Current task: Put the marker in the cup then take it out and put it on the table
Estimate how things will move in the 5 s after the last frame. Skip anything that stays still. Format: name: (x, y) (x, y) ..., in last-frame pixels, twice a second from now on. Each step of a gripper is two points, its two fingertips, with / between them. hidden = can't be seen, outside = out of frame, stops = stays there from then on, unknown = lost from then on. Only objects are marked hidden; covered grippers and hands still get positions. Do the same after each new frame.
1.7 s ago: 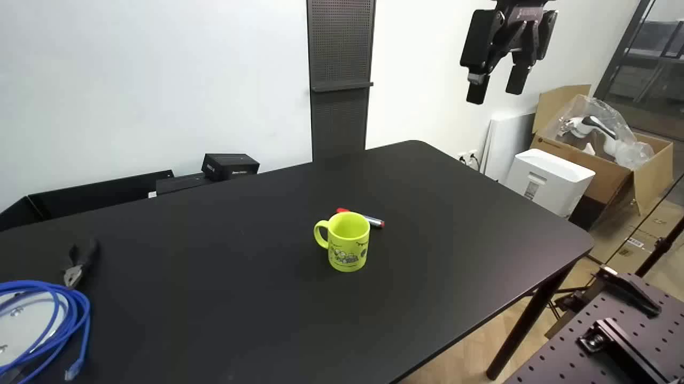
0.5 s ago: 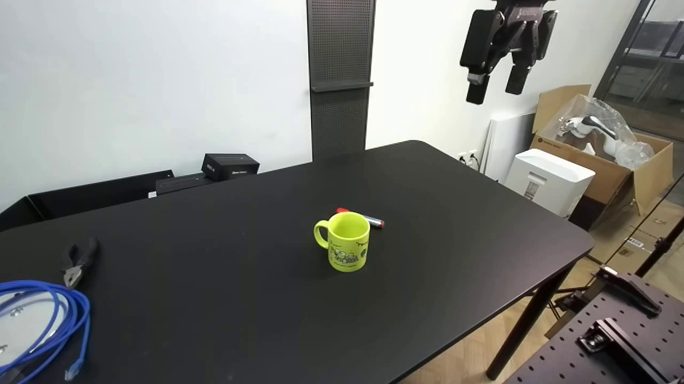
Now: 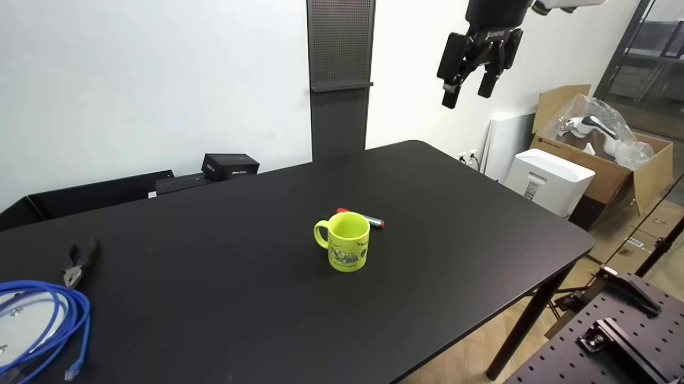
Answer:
gripper: (482, 95)/(449, 105) (435, 112)/(418, 127) (424, 114)/(411, 131) (410, 117)/(397, 137) (372, 132)/(354, 151) (360, 142)/(343, 161) (360, 167)/(344, 185) (366, 186)/(350, 204) (367, 193)/(351, 211) (366, 202)/(351, 220) (365, 211)/(358, 220)

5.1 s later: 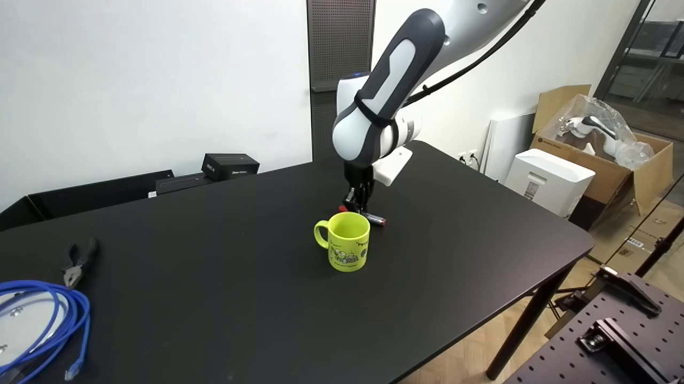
red-capped marker: (362, 215) (375, 190) (387, 165) (386, 177) (386, 188) (387, 202) (383, 206) (380, 206) (382, 204) (382, 203) (369, 207)
gripper: (363, 213)/(359, 220) (370, 209)/(366, 213) (386, 167)/(382, 171) (397, 157)/(395, 162) (386, 182)/(384, 188) (387, 206)/(386, 212) (381, 208)/(379, 214) (377, 208)/(376, 214) (380, 208)/(378, 214) (381, 205)/(379, 211) (368, 210)/(367, 216)

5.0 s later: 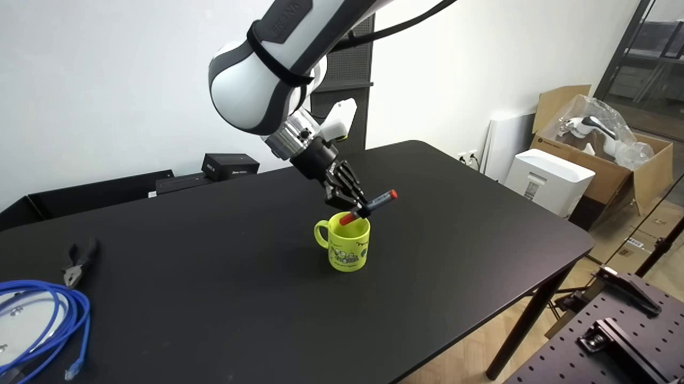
red-capped marker: (369, 207) (353, 230) (352, 233) (352, 233) (352, 233) (352, 233) (352, 233) (352, 232) (350, 227) (349, 223) (350, 210)
gripper: (368, 210)/(367, 216) (360, 208)/(359, 220) (353, 198)/(350, 223) (339, 174)/(332, 199) (365, 158)/(354, 180) (372, 169)/(362, 193) (375, 189)/(367, 214) (375, 206)/(368, 228) (370, 218)/(367, 229) (366, 216)/(364, 222) (362, 190)/(360, 196)

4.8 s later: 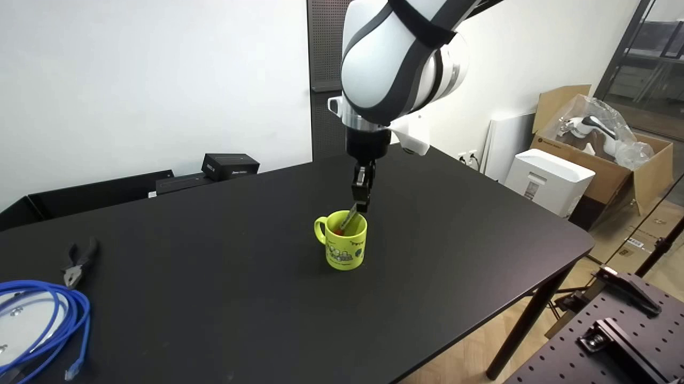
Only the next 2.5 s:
red-capped marker: (348, 220) (353, 195) (358, 171) (359, 171) (362, 184) (361, 191)
gripper: (363, 203)/(362, 209) (363, 167)/(361, 173) (376, 144)/(373, 149) (379, 159)/(375, 164) (380, 174)/(377, 178) (378, 180)/(375, 184)

